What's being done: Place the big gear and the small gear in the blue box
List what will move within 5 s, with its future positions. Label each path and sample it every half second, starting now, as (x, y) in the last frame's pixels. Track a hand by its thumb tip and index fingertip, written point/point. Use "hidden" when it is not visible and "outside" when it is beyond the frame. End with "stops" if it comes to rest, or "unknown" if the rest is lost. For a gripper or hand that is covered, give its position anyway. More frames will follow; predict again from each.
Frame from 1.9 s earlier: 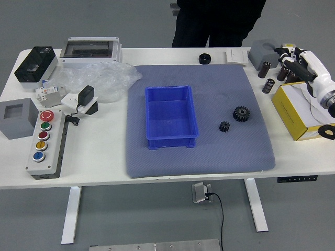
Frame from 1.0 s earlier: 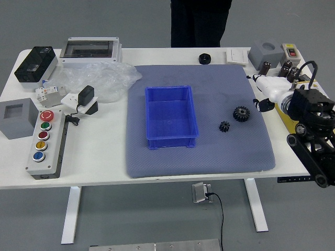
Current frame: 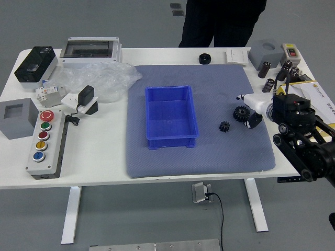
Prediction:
big black gear: (241, 114) (241, 114) (241, 114) (241, 114) (241, 114) (241, 114) (242, 114) (241, 112) (244, 104) (235, 83) (193, 77)
white five-fingered robot hand: (247, 125)/(237, 98) (244, 122)/(237, 94) (244, 122)/(237, 96) (243, 124)/(237, 102) (242, 124)/(237, 104) (242, 123)/(237, 106) (242, 122)/(238, 106) (241, 120)/(240, 104) (243, 111)/(243, 96) (236, 93)/(234, 74) (196, 89)/(192, 67)

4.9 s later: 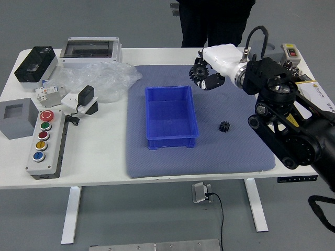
big black gear: (198, 74) (173, 92) (166, 111) (161, 118) stops
white five-fingered robot hand: (201, 85)/(197, 63) (177, 104)/(171, 82) (178, 105)/(174, 76) (198, 98)/(200, 67) (216, 104)/(222, 81) (217, 121)/(222, 105) (215, 132)/(220, 118) (217, 133)/(220, 121) (220, 134)/(219, 123) (223, 134)/(219, 124) (223, 133)/(221, 123)

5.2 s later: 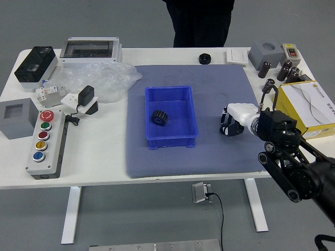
small black gear: (225, 129) (225, 129) (225, 129) (225, 129) (225, 129) (225, 129) (225, 129) (225, 128) (226, 113) (209, 86) (173, 101)
white five-fingered robot hand: (224, 132)/(222, 122) (224, 134)/(221, 123) (225, 134)/(222, 119) (225, 133)/(222, 116) (224, 136)/(221, 119) (220, 137)/(220, 123) (219, 134)/(221, 125) (222, 133)/(223, 124) (224, 118)/(224, 108) (209, 93)/(207, 80) (172, 108)/(171, 95)

